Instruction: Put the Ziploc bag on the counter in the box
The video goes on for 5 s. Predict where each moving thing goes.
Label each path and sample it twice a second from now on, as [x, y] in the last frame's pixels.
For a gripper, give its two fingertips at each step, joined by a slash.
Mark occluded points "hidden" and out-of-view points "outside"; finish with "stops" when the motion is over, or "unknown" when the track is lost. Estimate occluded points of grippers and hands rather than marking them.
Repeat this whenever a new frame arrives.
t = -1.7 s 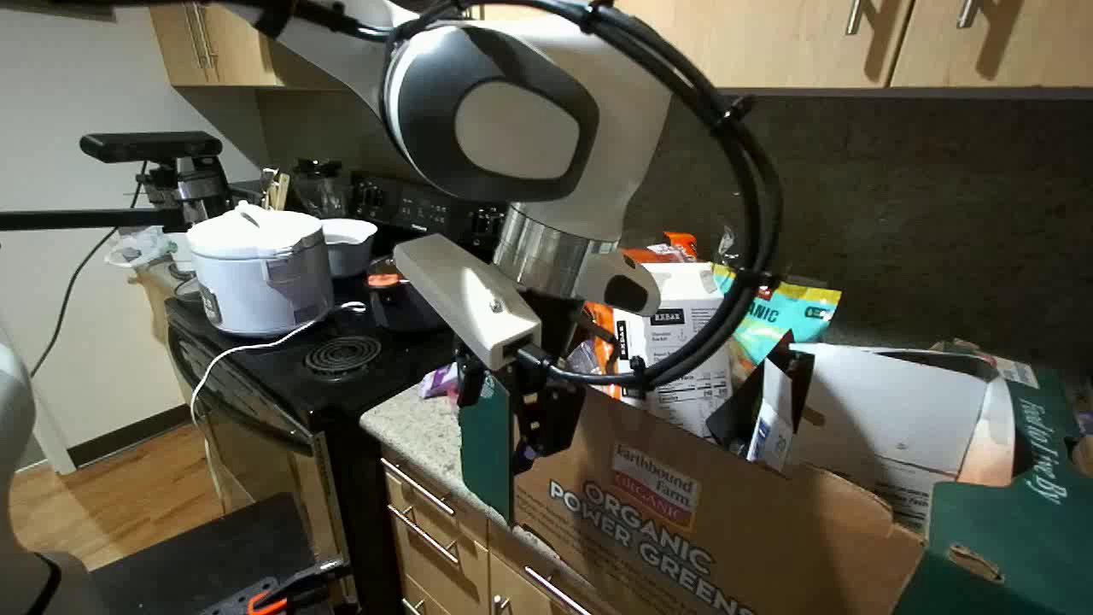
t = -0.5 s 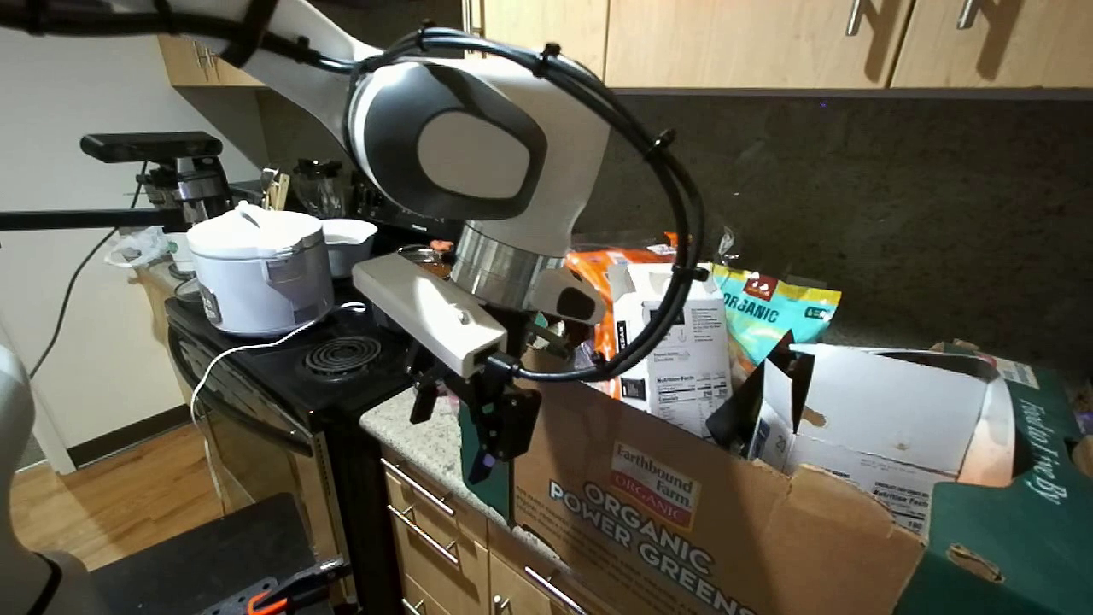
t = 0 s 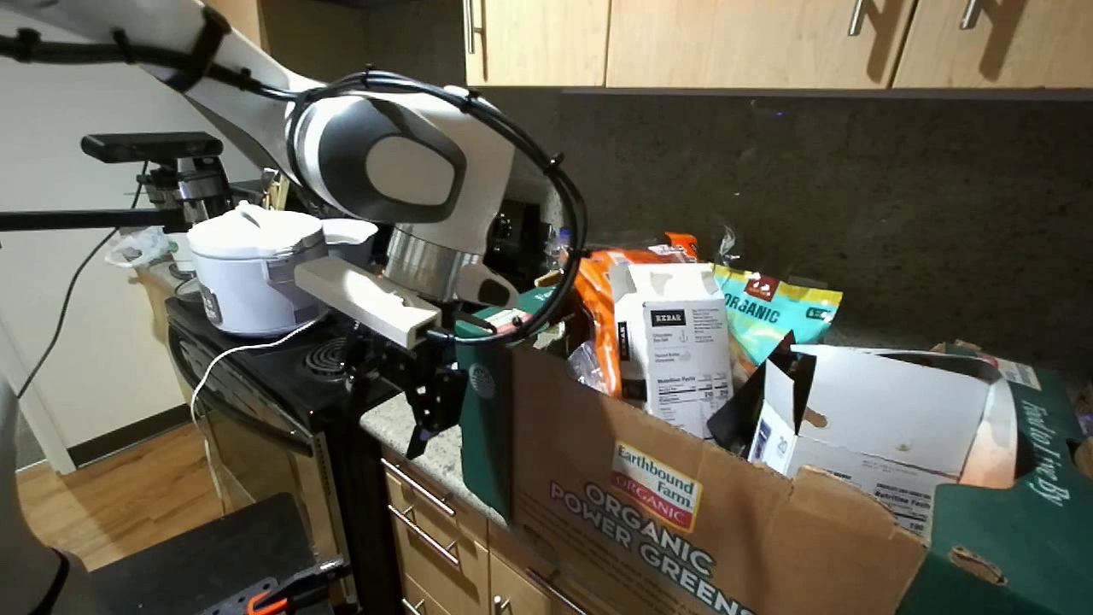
gripper: [416, 452]/[358, 414] [395, 443]/[339, 409] [401, 435]/[347, 401] [392, 409]/[340, 383] [409, 393]/[358, 375] [406, 366]/[356, 356] [411, 350]/[360, 346] [416, 350]/[367, 346] [441, 343]/[398, 338] [451, 341]/[412, 336] [453, 340]/[418, 331]

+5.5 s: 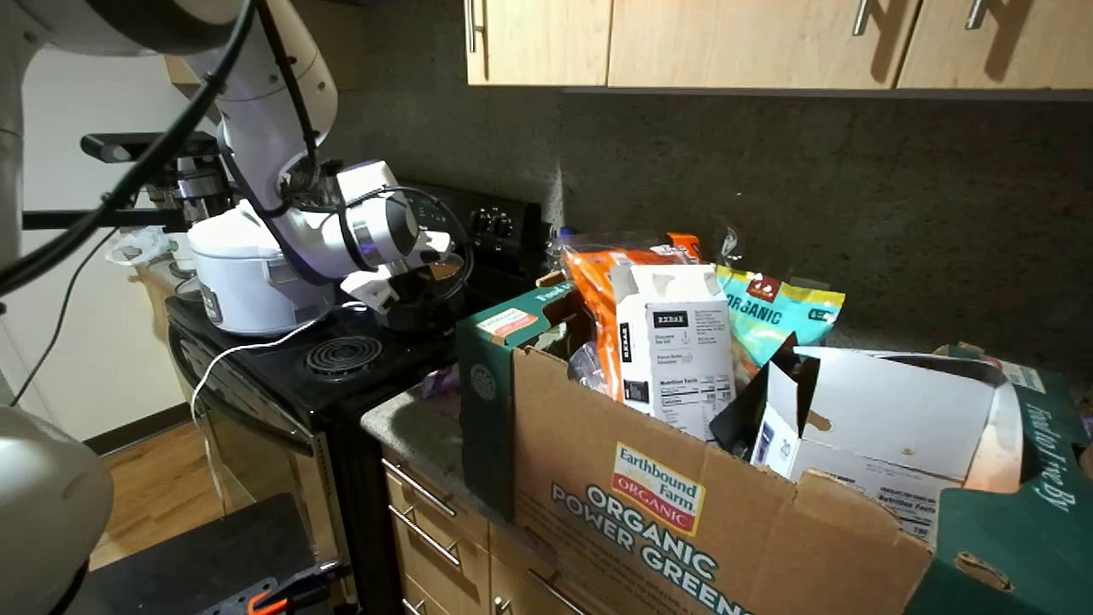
purple snack packet: [449, 376] [449, 376] [449, 376] [449, 376] [449, 375] [446, 365] [437, 337] [414, 352] [393, 370] [380, 388] [394, 396]
gripper: [450, 339]/[426, 325] [437, 358]/[420, 342] [439, 377]/[425, 357] [444, 386]/[430, 363] [442, 386]/[434, 372] [441, 373]/[435, 365] [422, 352]/[416, 344] [405, 366]/[400, 358] [367, 383]/[362, 374] [361, 399]/[357, 388] [378, 409]/[374, 398]

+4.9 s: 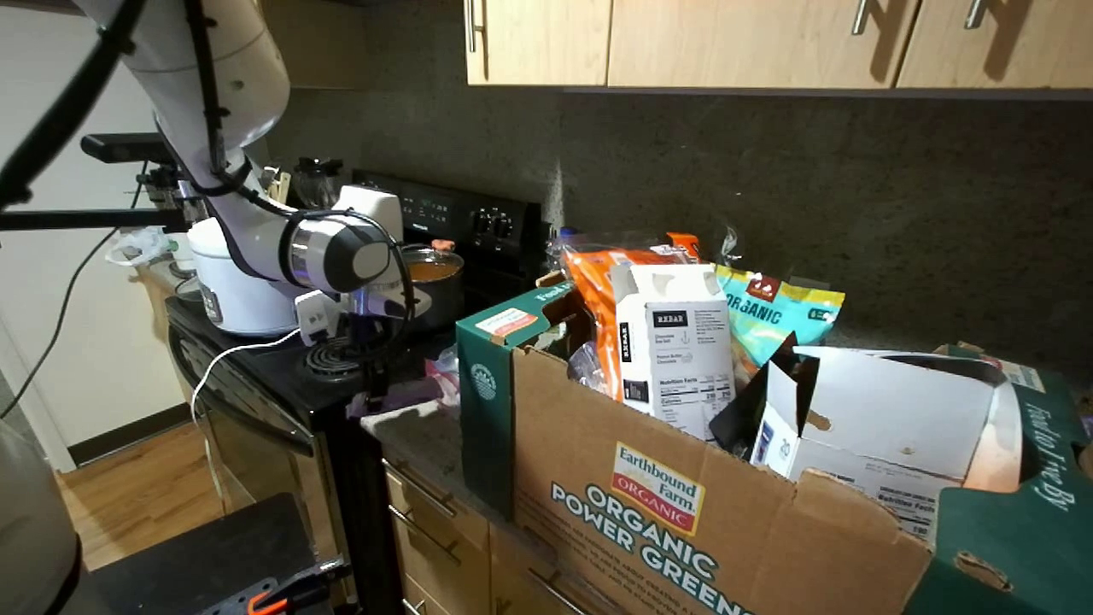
clear Ziploc bag with pink seal: [456, 374] [456, 374] [456, 374] [461, 374] [468, 376] [472, 376] [474, 376] [479, 376] stops
purple snack packet: [393, 396] [401, 398] [416, 391] [434, 383] [449, 378] [461, 371] [470, 363] [478, 359] hidden hidden hidden
gripper: [376, 407]/[372, 397] [386, 411]/[382, 400] [399, 402]/[394, 392] [417, 395]/[412, 385] [433, 390]/[428, 380] [448, 386]/[442, 378] [457, 383]/[449, 375] [472, 382]/[464, 376] [483, 391]/[475, 385] [490, 389]/[482, 384] [479, 395]/[461, 382]

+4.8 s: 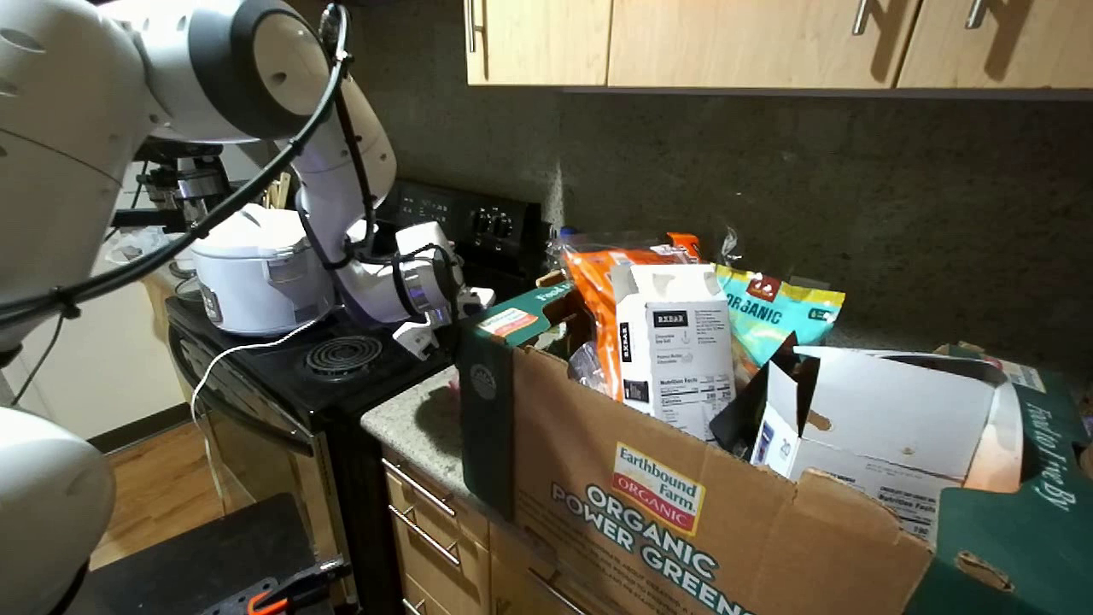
gripper: [488, 395]/[474, 386] [465, 383]/[446, 368] [455, 369]/[436, 355] [454, 380]/[424, 371] [451, 373]/[409, 370] [444, 369]/[400, 368] [442, 367]/[396, 368] [446, 364]/[399, 370] [475, 363]/[431, 377] [484, 368]/[440, 384] [491, 378]/[449, 398]

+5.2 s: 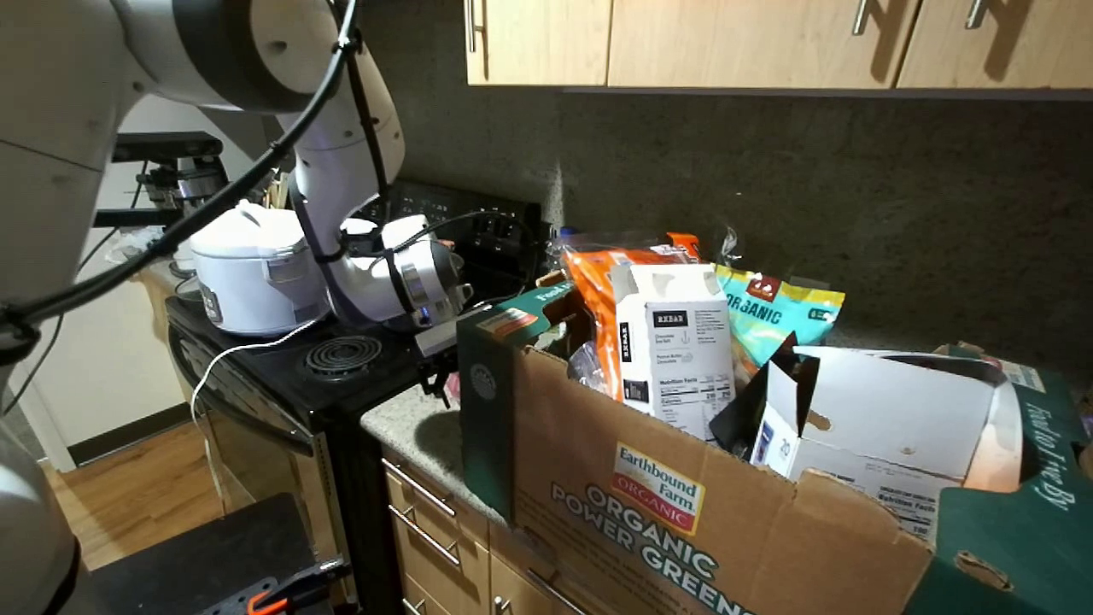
clear Ziploc bag with pink seal: [483, 376] [484, 375] [485, 374] [489, 366] [492, 353] [495, 331] [494, 305] [490, 281] [483, 260] [476, 240] [473, 227]
purple snack packet: hidden hidden hidden hidden hidden hidden hidden [474, 280] [465, 261] [456, 241] [452, 228]
gripper: [490, 382]/[450, 403] [492, 388]/[471, 400] [482, 389]/[481, 390] [466, 366]/[465, 367] [478, 342]/[477, 342] [493, 293]/[492, 294] [500, 250]/[500, 251] [509, 225]/[508, 225] [499, 199]/[498, 200] [486, 176]/[485, 176] [482, 166]/[481, 167]

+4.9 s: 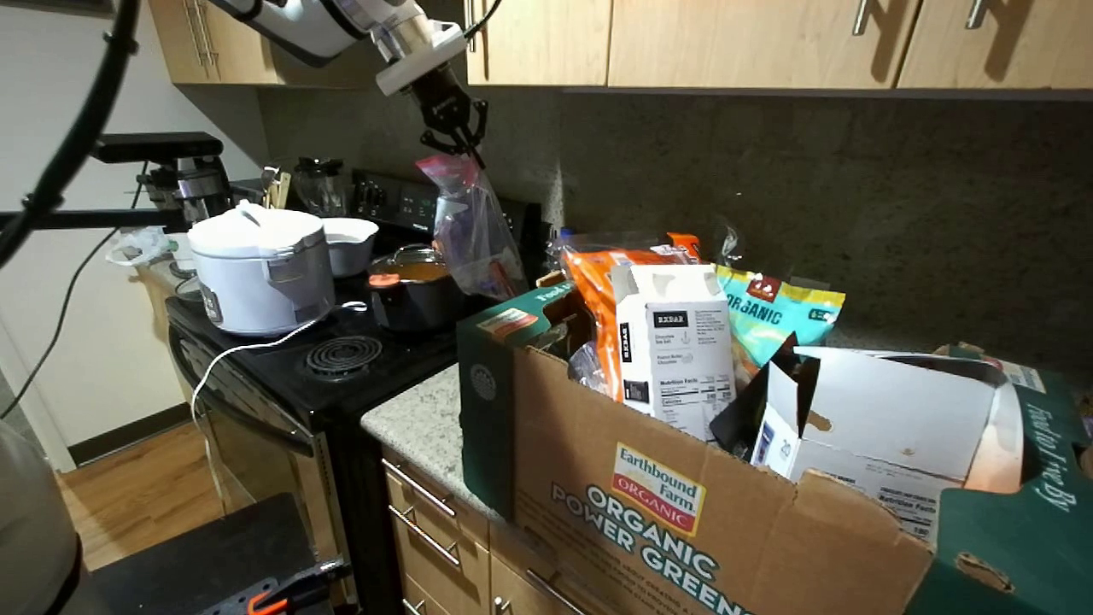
clear Ziploc bag with pink seal: [473, 229] [473, 214] [478, 188] [479, 185] [480, 176] [491, 152] [516, 126] [524, 130] [520, 153] [517, 177] [533, 189]
purple snack packet: [453, 231] [449, 213] [454, 186] [453, 184] [455, 174] [465, 152] [488, 129] [496, 136] [493, 164] [491, 192] [507, 206]
gripper: [483, 168]/[482, 169] [481, 146]/[480, 147] [484, 109]/[483, 110] [485, 108]/[484, 108] [487, 105]/[485, 106] [495, 57]/[494, 58] [525, 20]/[524, 21] [549, 24]/[548, 25] [534, 44]/[533, 44] [520, 66]/[519, 67] [536, 82]/[535, 83]

